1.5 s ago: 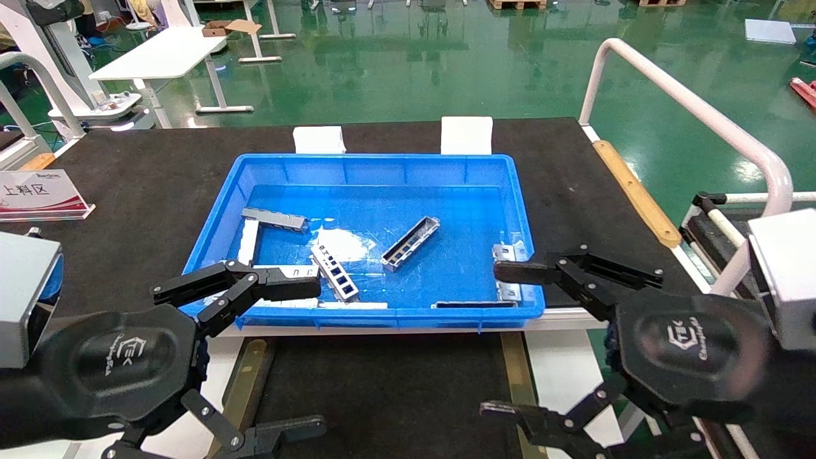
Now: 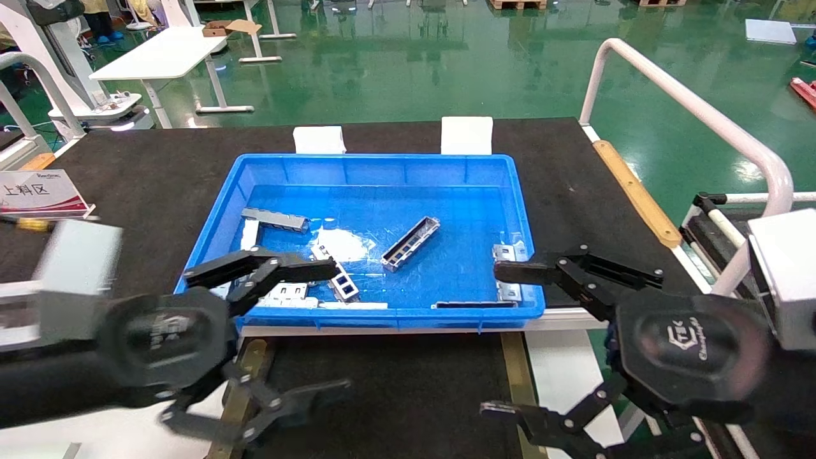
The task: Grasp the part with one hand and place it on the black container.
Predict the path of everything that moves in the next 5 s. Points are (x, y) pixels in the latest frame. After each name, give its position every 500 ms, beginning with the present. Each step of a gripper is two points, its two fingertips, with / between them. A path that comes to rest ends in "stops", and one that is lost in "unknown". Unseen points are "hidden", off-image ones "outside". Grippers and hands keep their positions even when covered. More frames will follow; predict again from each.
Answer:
silver metal channel bracket: (411, 244) (411, 244) (411, 244) (411, 244) (411, 244) (412, 243) (419, 230) (433, 180) (416, 265) (412, 413) (406, 404)
robot's left gripper: (346, 362)/(334, 272) (410, 289)/(387, 235) (435, 253)/(407, 216) (422, 251)/(391, 221) (418, 256)/(389, 231) (416, 253)/(397, 238) (422, 233)/(413, 226) (432, 199)/(424, 191) (414, 277)/(408, 262) (409, 417)/(403, 400) (404, 444)/(395, 435)
robot's right gripper: (535, 397)/(537, 289) (535, 397)/(537, 289) (535, 397)/(537, 289) (534, 397)/(536, 289) (528, 387)/(531, 295) (517, 364)/(520, 310) (513, 343)/(514, 327) stops

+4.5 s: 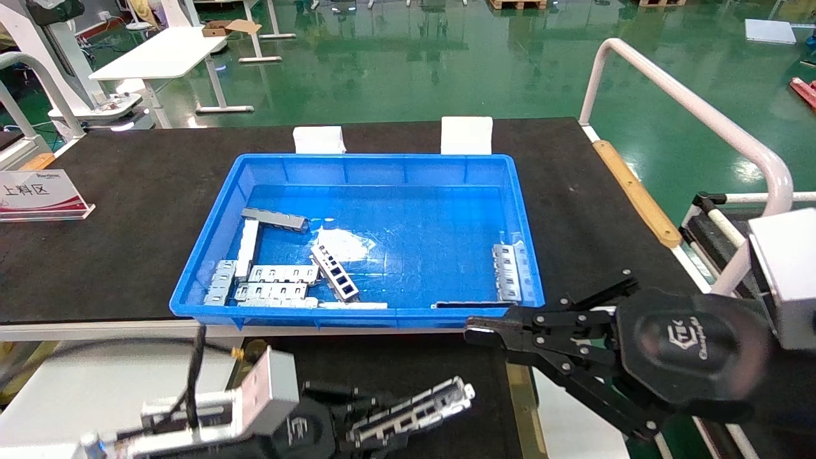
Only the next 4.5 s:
silver metal channel bracket: (412, 413) (406, 404) (400, 394) (394, 382) stops
robot's left gripper: (409, 417)/(403, 400) (404, 444)/(395, 435) (404, 398)/(394, 395) (399, 380)/(389, 379) (393, 382)/(383, 382) (392, 382)/(380, 382) (399, 376)/(376, 376) (400, 395)/(365, 382) (379, 419)/(345, 383) (354, 428)/(328, 368)
robot's right gripper: (513, 338)/(513, 332) (513, 338)/(513, 332) (513, 338)/(513, 332) (513, 338)/(513, 332) (513, 338)/(513, 332) (513, 342)/(514, 329) (516, 359)/(518, 314) (526, 384)/(529, 297) (534, 396)/(536, 289) (535, 397)/(537, 289)

